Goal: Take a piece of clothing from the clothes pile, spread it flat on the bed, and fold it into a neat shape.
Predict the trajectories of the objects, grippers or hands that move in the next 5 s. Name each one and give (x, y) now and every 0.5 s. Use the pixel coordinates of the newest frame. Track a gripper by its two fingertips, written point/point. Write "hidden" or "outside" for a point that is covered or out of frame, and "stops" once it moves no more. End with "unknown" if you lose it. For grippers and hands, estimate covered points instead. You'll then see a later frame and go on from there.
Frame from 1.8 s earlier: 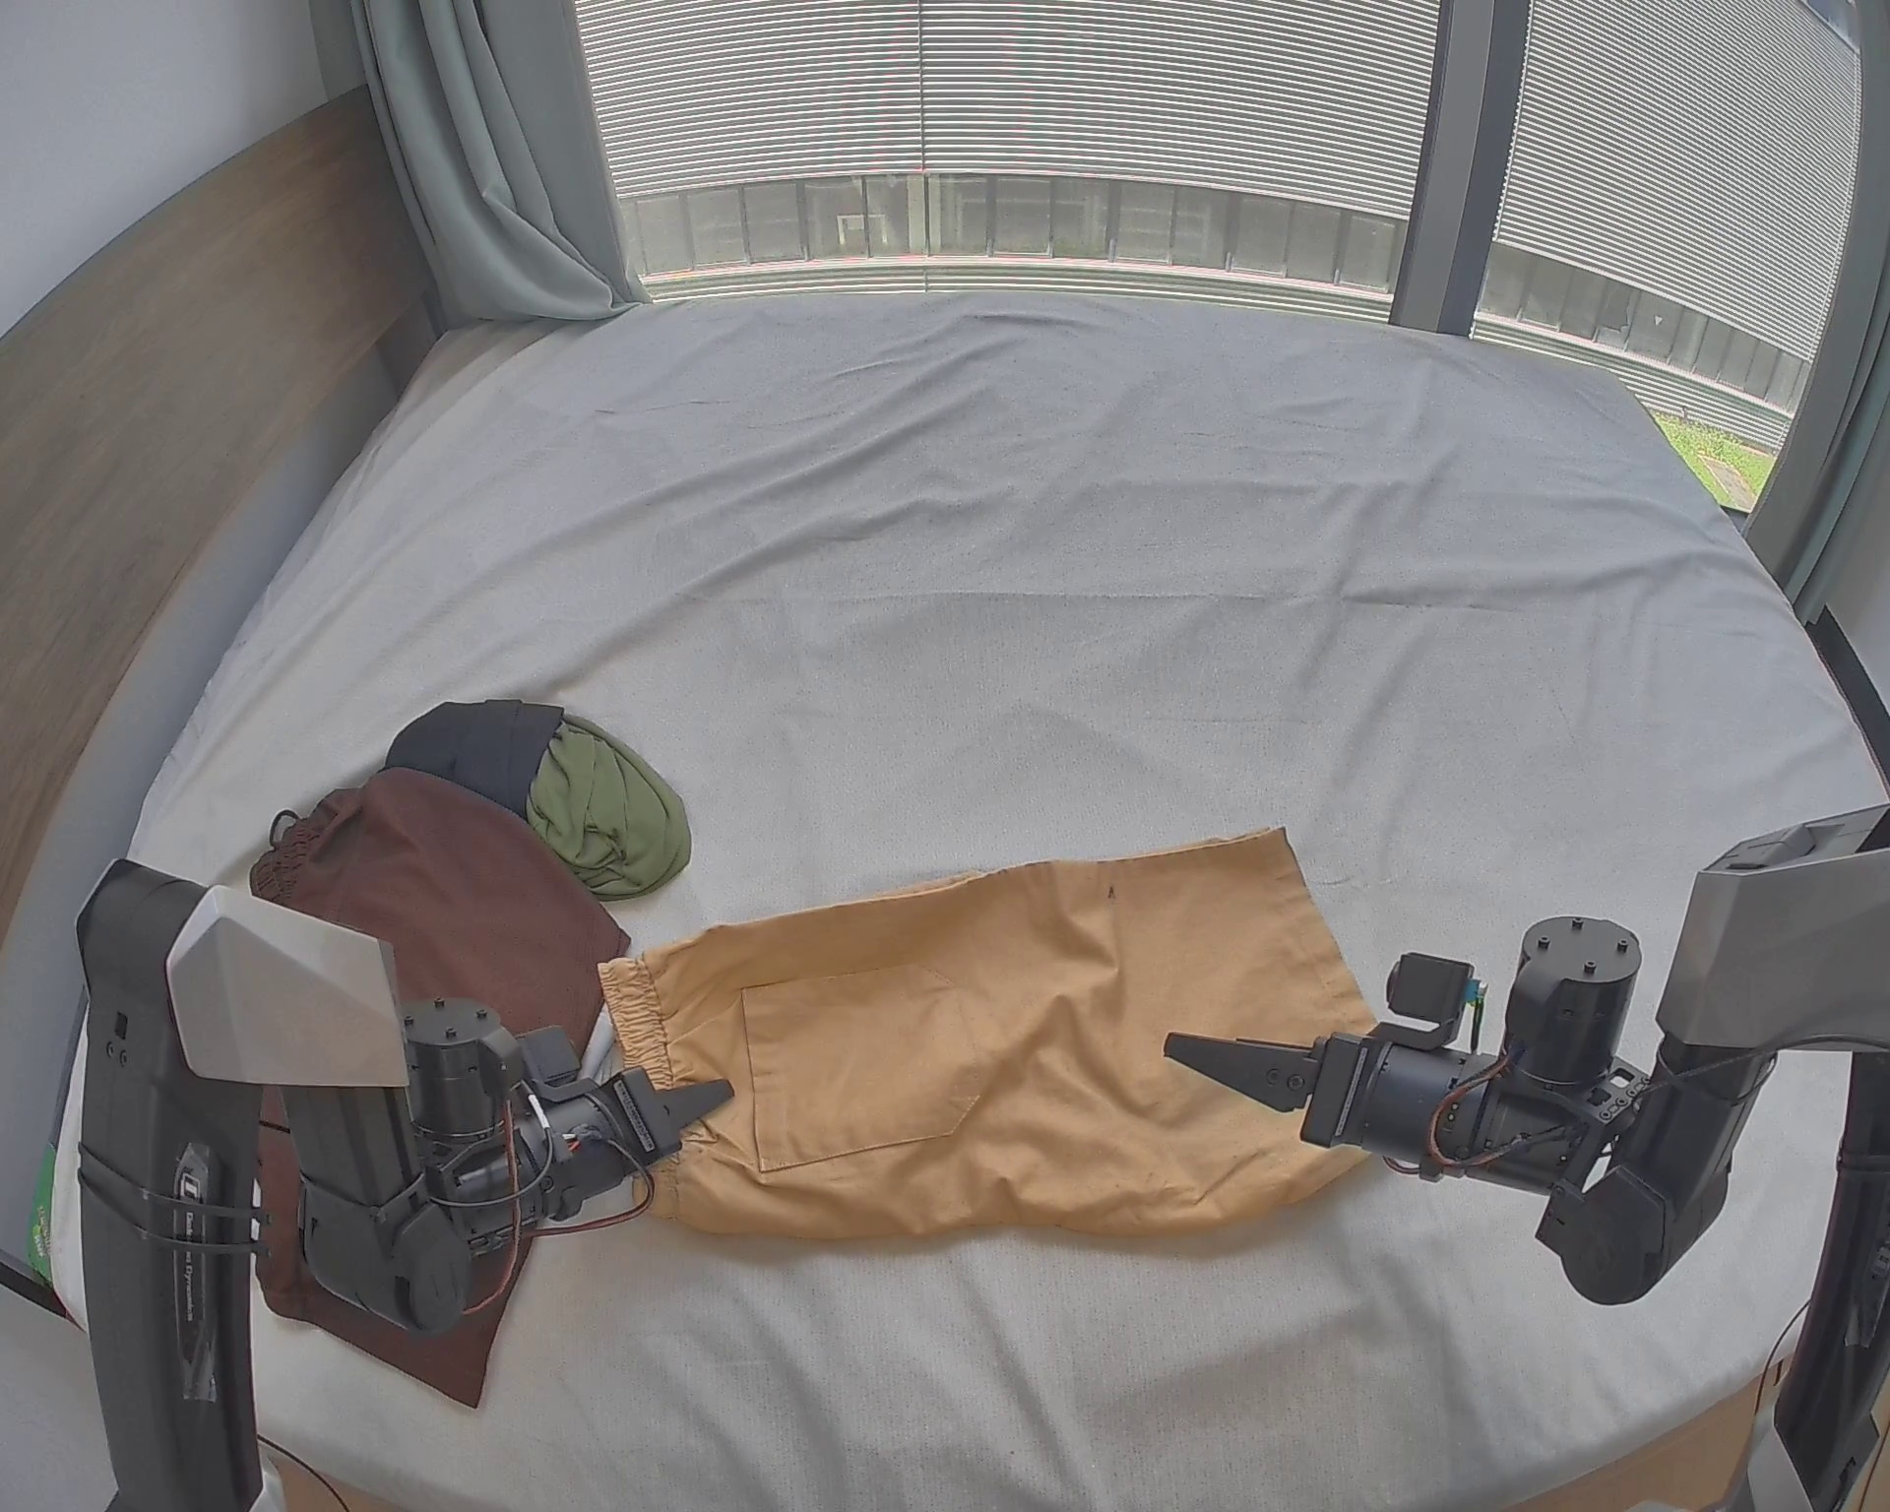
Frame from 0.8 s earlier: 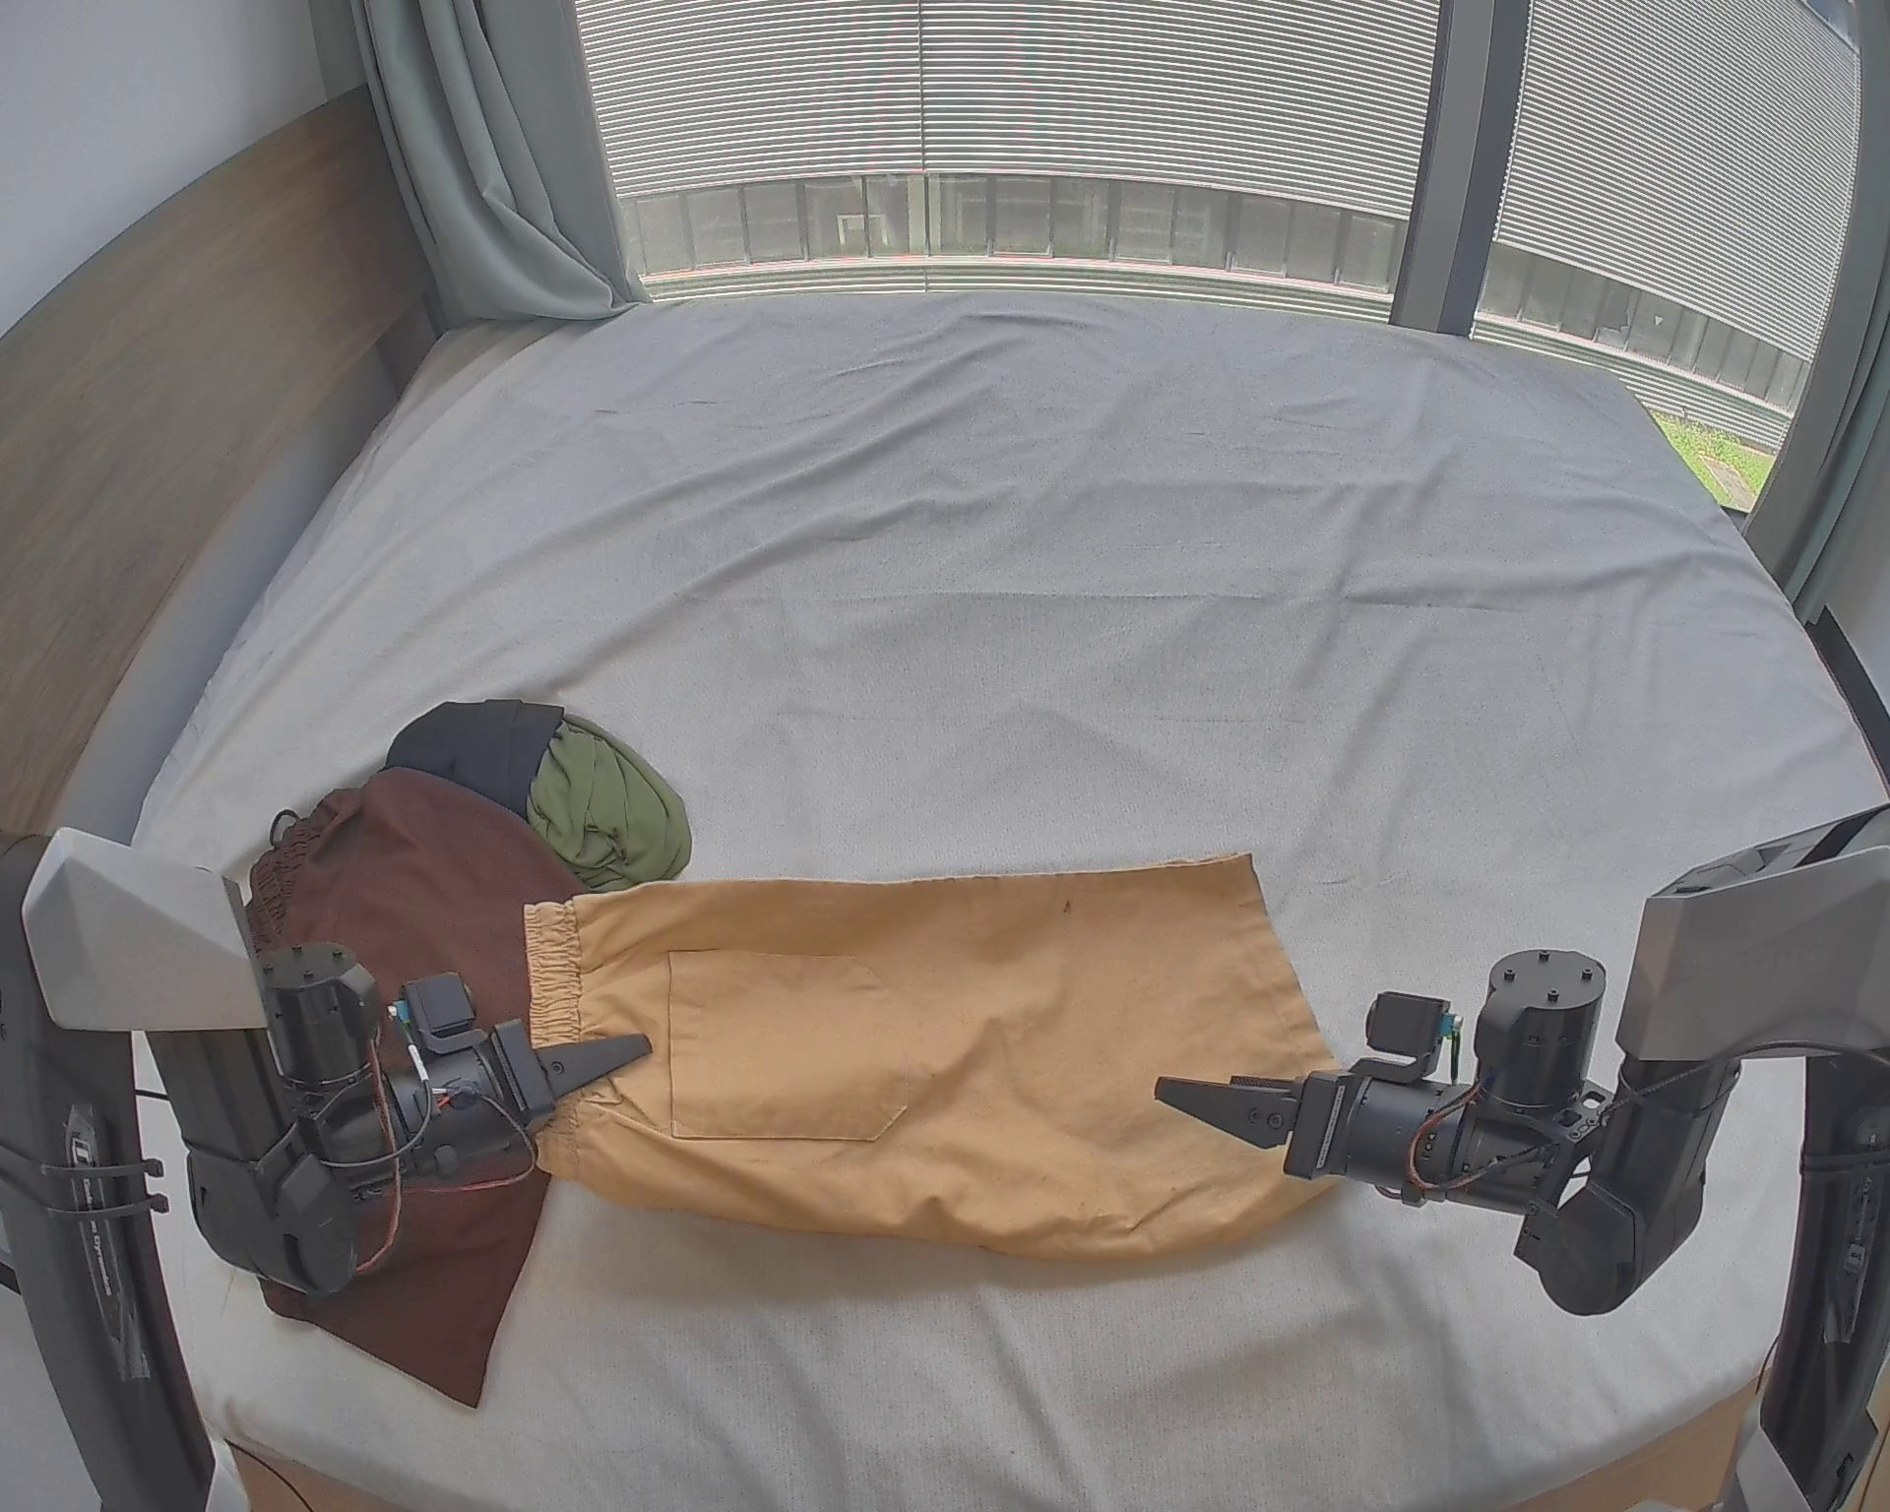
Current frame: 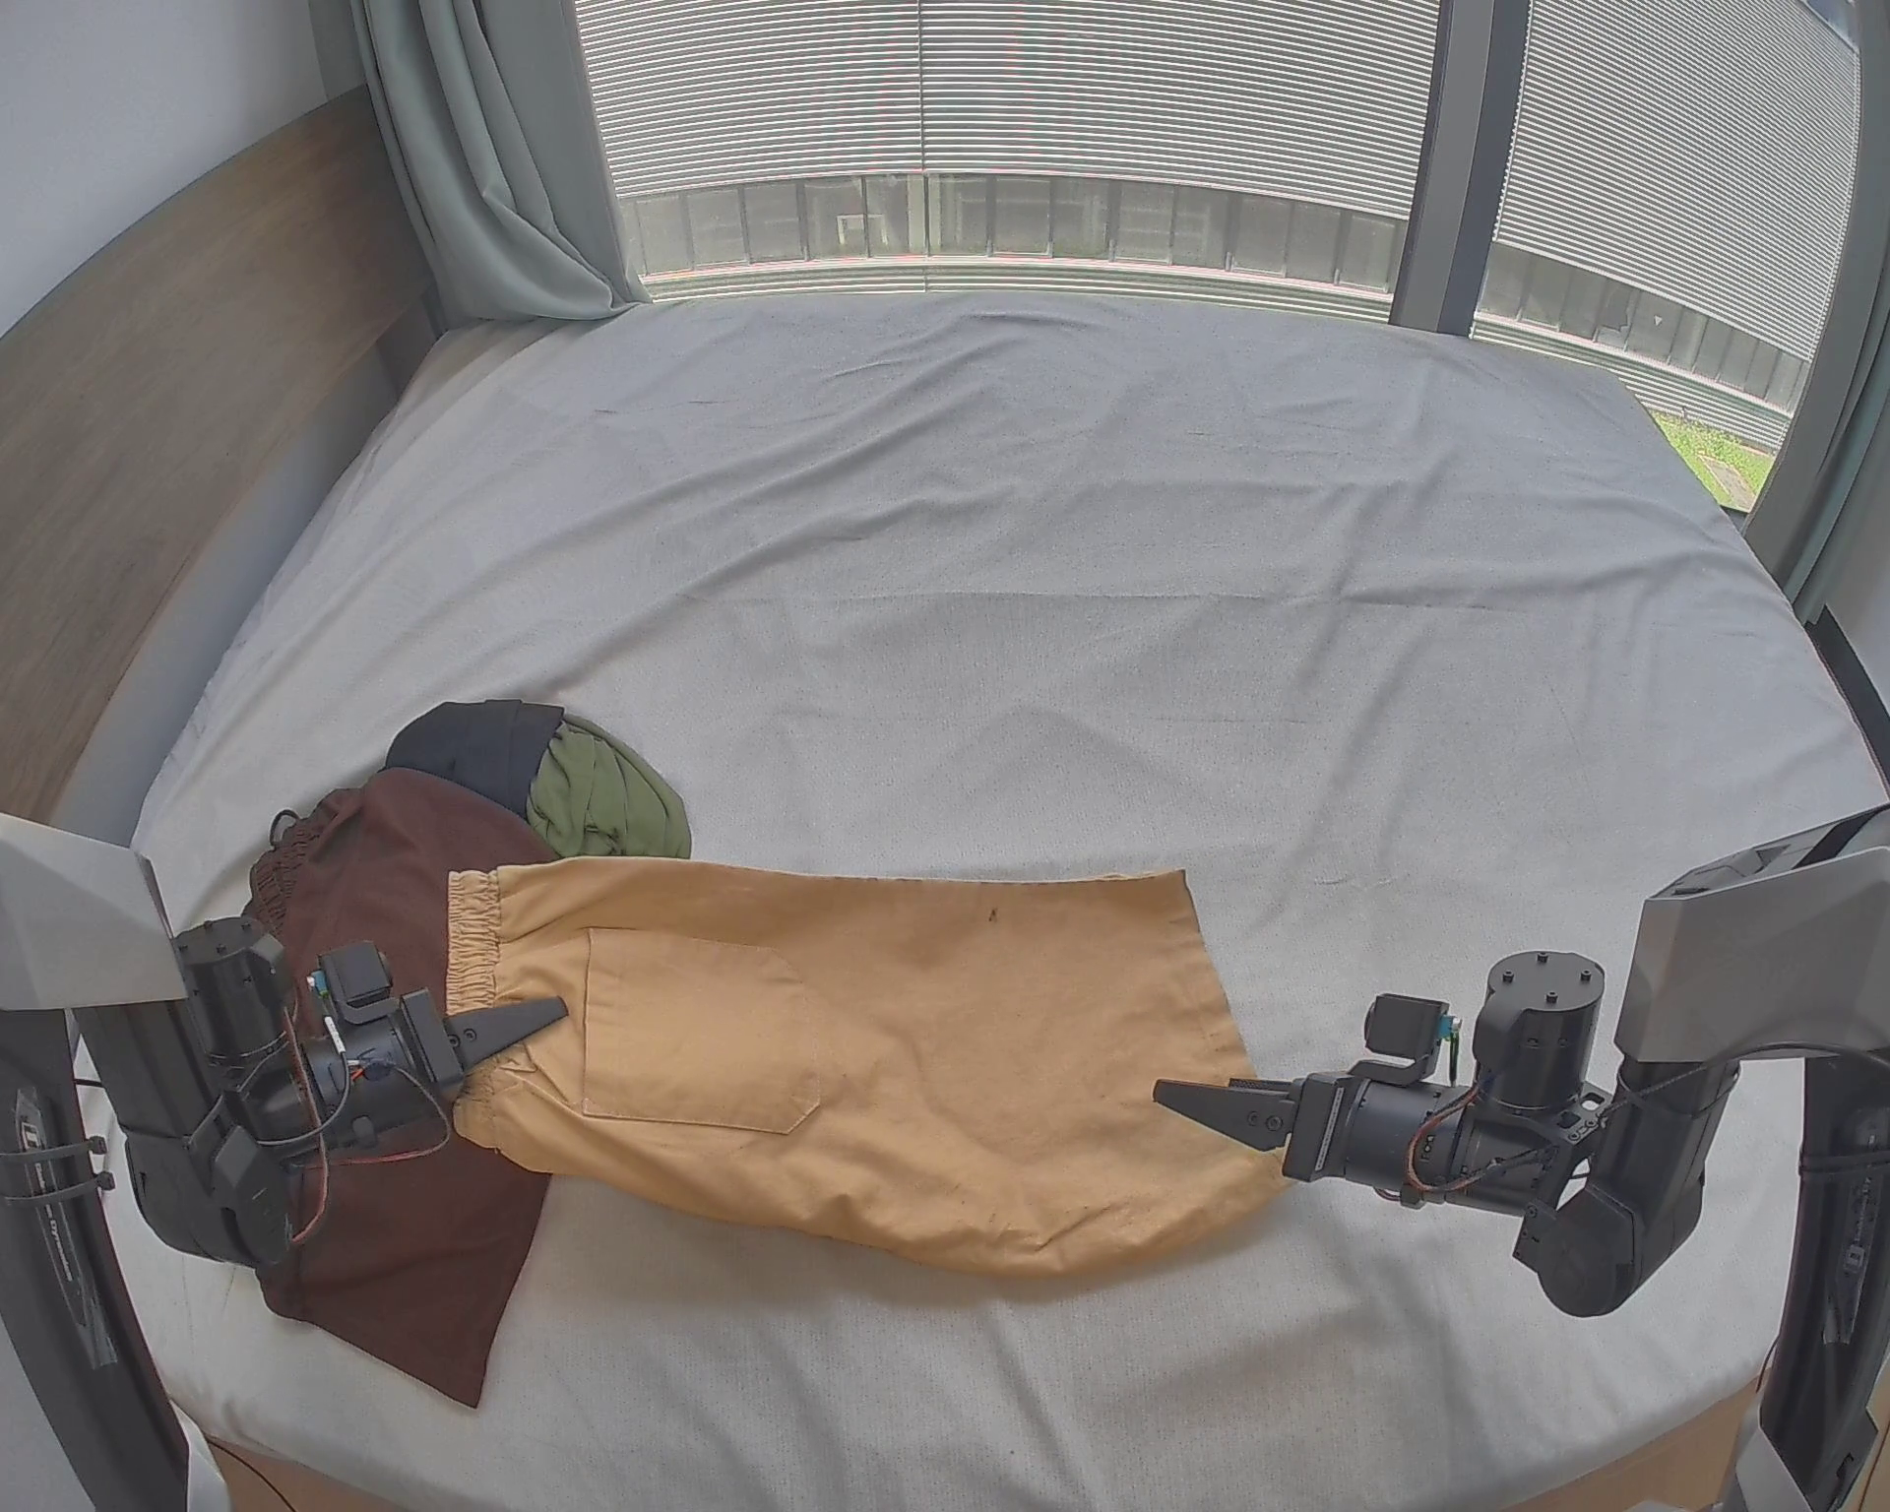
tan shorts: (874, 1057) (878, 1059) (903, 1060) (940, 1058) (970, 1057) (998, 1057) (1023, 1060) (1038, 1065) (1046, 1073) (1051, 1082) (1057, 1085)
robot's left gripper: (557, 1015)/(561, 1010) (555, 1009)/(558, 1004) (628, 999)/(634, 994) (718, 992)/(725, 988) (791, 976)/(799, 972) (858, 973)/(867, 968) (942, 992)/(951, 987) (1002, 1001)/(1010, 995) (1048, 1024)/(1056, 1019) (1044, 1044)/(1094, 1011) (1013, 1028)/(1076, 986)
robot's right gripper: (1160, 1084)/(1232, 1080) (1158, 1086)/(1230, 1079) (1155, 1089)/(1228, 1081) (1155, 1088)/(1228, 1079) (1154, 1086)/(1228, 1077) (1154, 1082)/(1227, 1073) (1158, 1042)/(1229, 1035) (1164, 1000)/(1237, 997) (1168, 989)/(1240, 986) (1168, 987)/(1239, 984) (1159, 1004)/(1231, 1000)

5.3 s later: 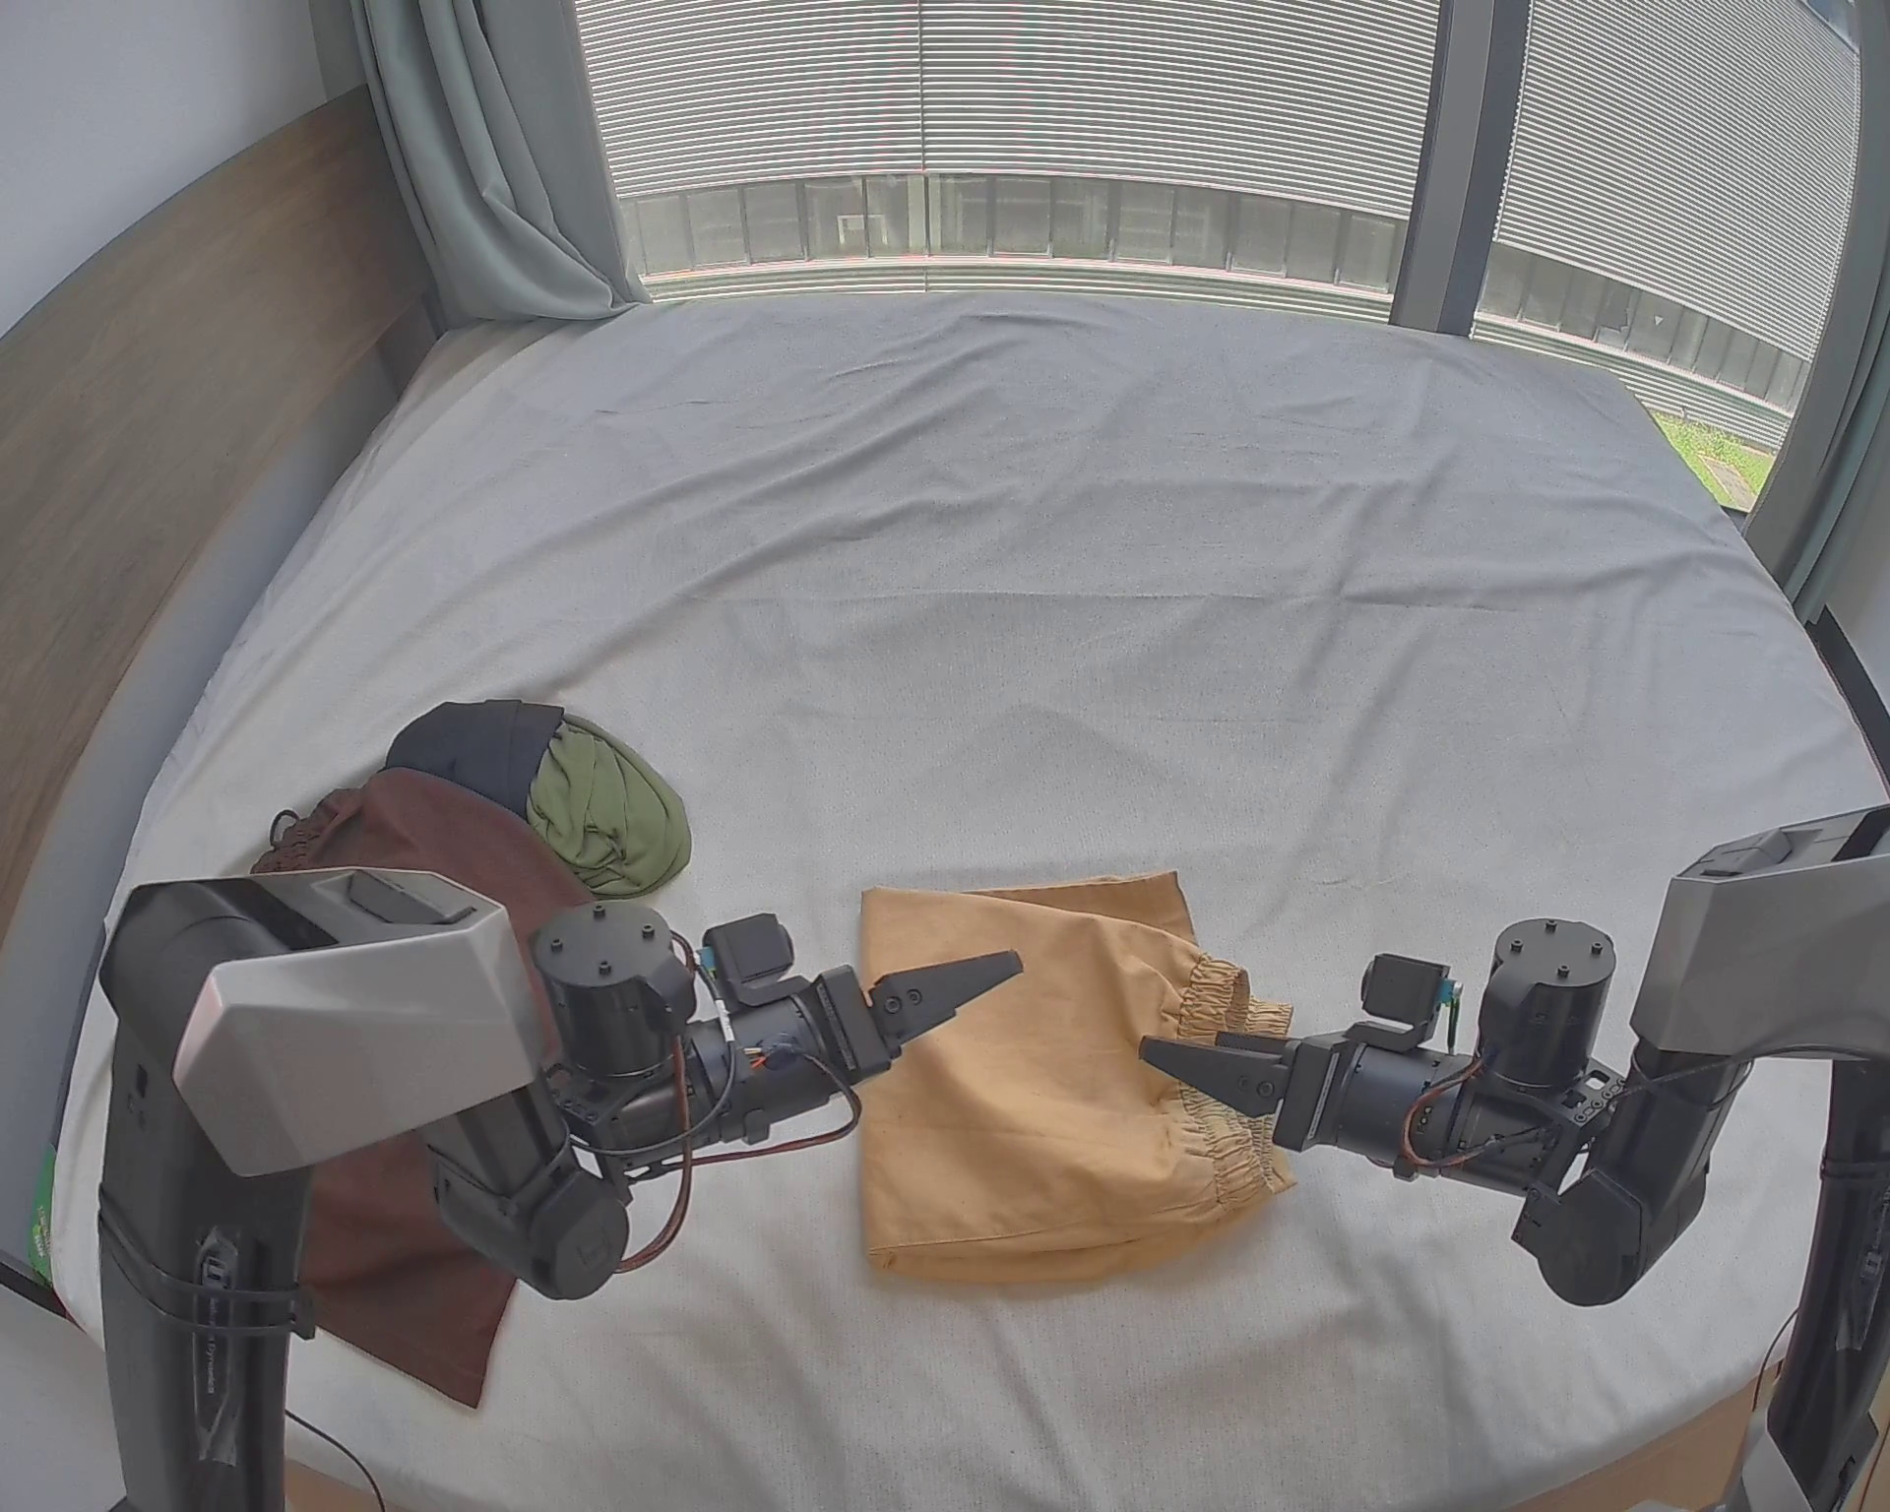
robot's left gripper: (949, 1007)/(1013, 967) (789, 1032)/(866, 1021) (682, 1030)/(763, 1040) (658, 1046)/(744, 1086) (656, 1048)/(742, 1089) (643, 1013)/(735, 1108) stops
robot's right gripper: (1147, 1039)/(1221, 1032) (1128, 1117)/(1205, 1103) (1128, 1172)/(1209, 1152) (1124, 1200)/(1205, 1178) (1133, 1223)/(1205, 1197) (1177, 1169)/(1245, 1142) (1219, 1170)/(1288, 1141) (1213, 1200)/(1285, 1174) (1159, 1197)/(1237, 1173) (1141, 1207)/(1212, 1189) (1171, 1203)/(1181, 1200)

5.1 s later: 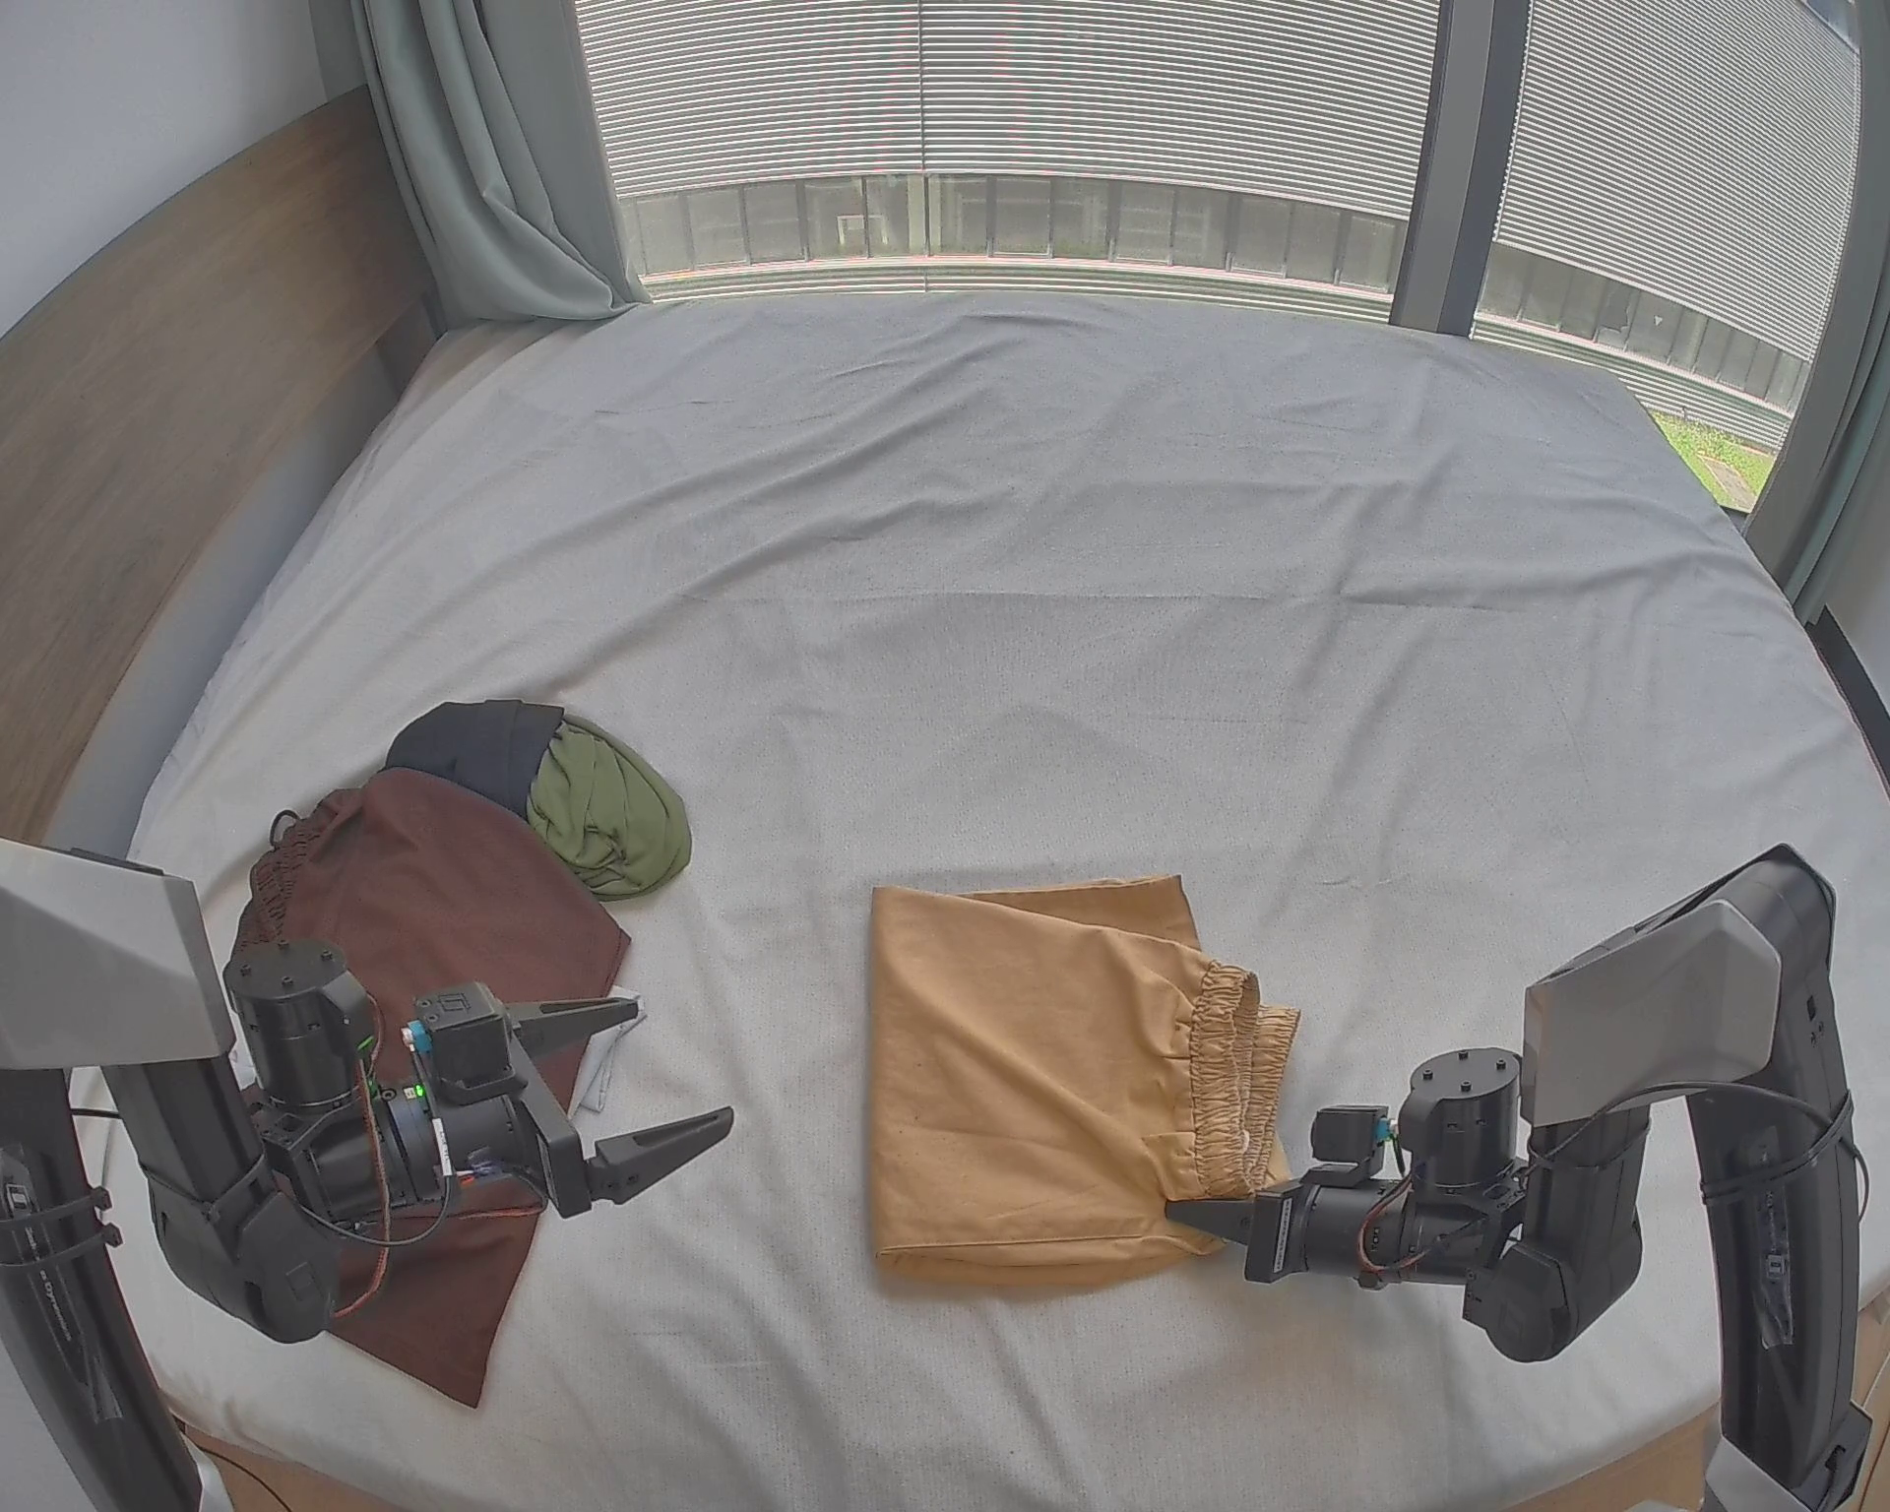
tan shorts: (1066, 1084) (1062, 1073) (1058, 1062) (1057, 1050) (1057, 1040) (1053, 1018) (1044, 970) (1039, 887) (1029, 799) (1018, 714) (1011, 708)
robot's right gripper: (1170, 1202)/(1181, 1200) (1170, 1182)/(1180, 1179) (1172, 1117)/(1182, 1114) (1163, 1084)/(1173, 1081) (1163, 1070)/(1173, 1066) (1154, 1018)/(1164, 1016) (1142, 948)/(1151, 946) (1136, 849)/(1143, 848) (1114, 746)/(1121, 746) (1089, 645)/(1096, 648) (1067, 649)/(1074, 652)

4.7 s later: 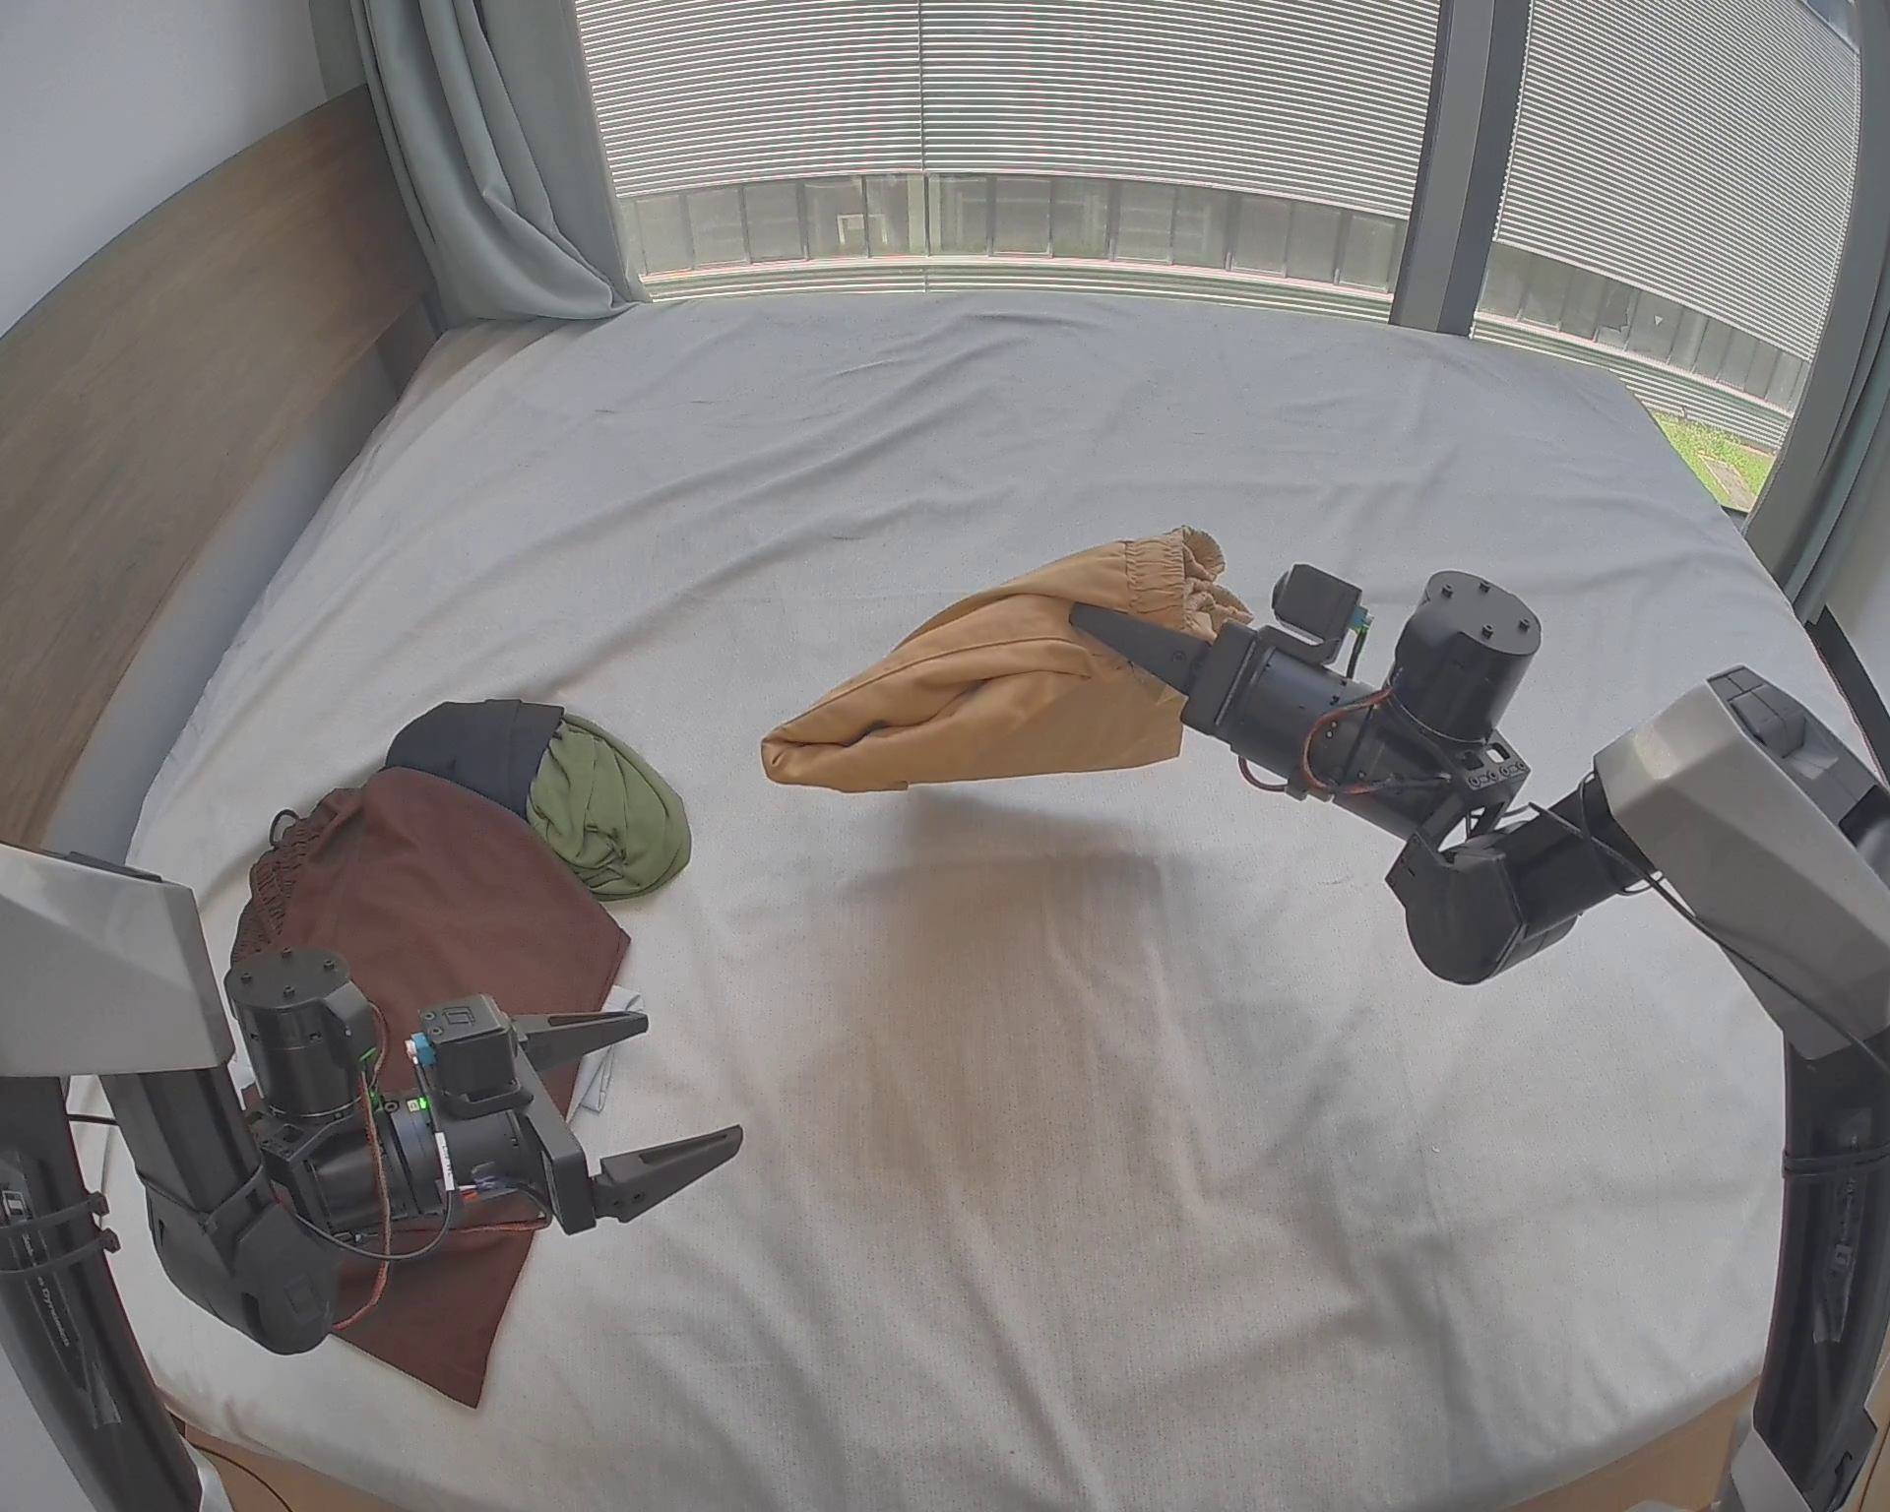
tan shorts: (1016, 679) (1007, 727) (1013, 647) (1011, 691) (1009, 735) (1007, 780) stops
robot's right gripper: (1078, 609)/(1085, 613) (1065, 665)/(1072, 669) (1082, 568)/(1088, 573) (1080, 566)/(1087, 571) (1074, 765)/(1081, 769) (1084, 835)/(1091, 838) (1085, 849)/(1092, 852) (1067, 855)/(1124, 880) (1091, 903)/(1154, 920) (1079, 742)/(1139, 767) (1093, 740)/(1151, 768)

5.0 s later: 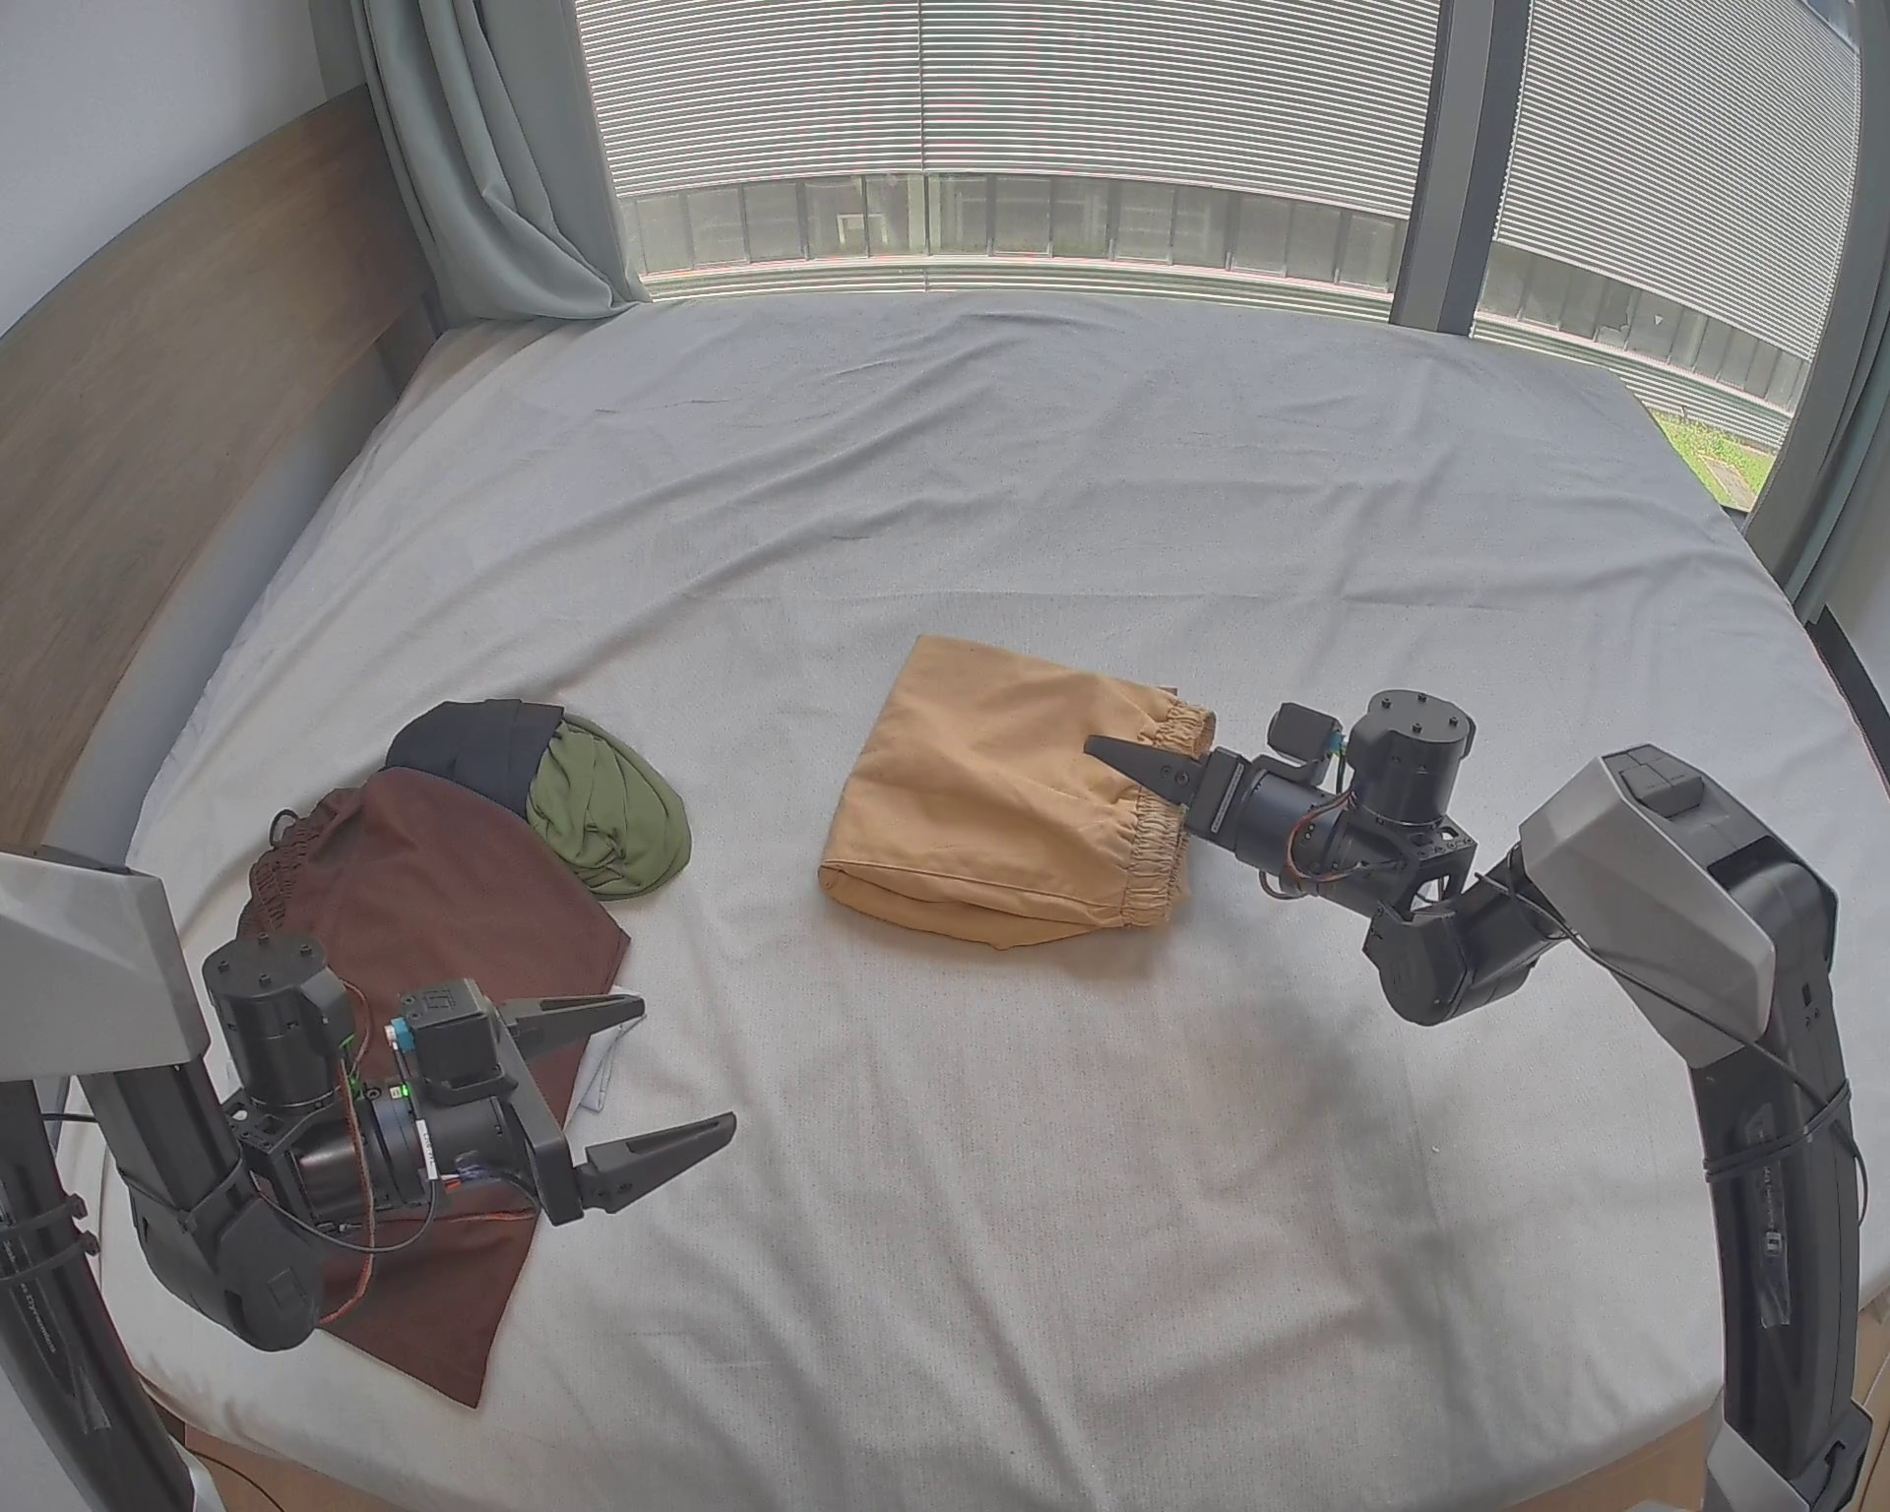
robot's left gripper: (643, 1011)/(729, 1125) (644, 1015)/(730, 1128) (648, 1010)/(734, 1126) (644, 1054)/(731, 1206) (734, 1146)/(807, 1383) (563, 1138)/(651, 1410) (300, 1051)/(403, 1238) (272, 1188)/(382, 1405) (222, 1313)/outside (168, 1281)/(310, 1453) (84, 1251)/(221, 1343)
robot's right gripper: (1093, 740)/(1151, 768) (1111, 788)/(1169, 814) (1111, 759)/(1172, 787) (1133, 837)/(1220, 824) (1198, 908)/(1304, 854) (1449, 887)/(1543, 814) (1648, 908)/(1720, 825) (1761, 1156)/(1830, 1045) (1796, 1263)/(1880, 1160) (1807, 1240)/outside (1803, 1243)/outside

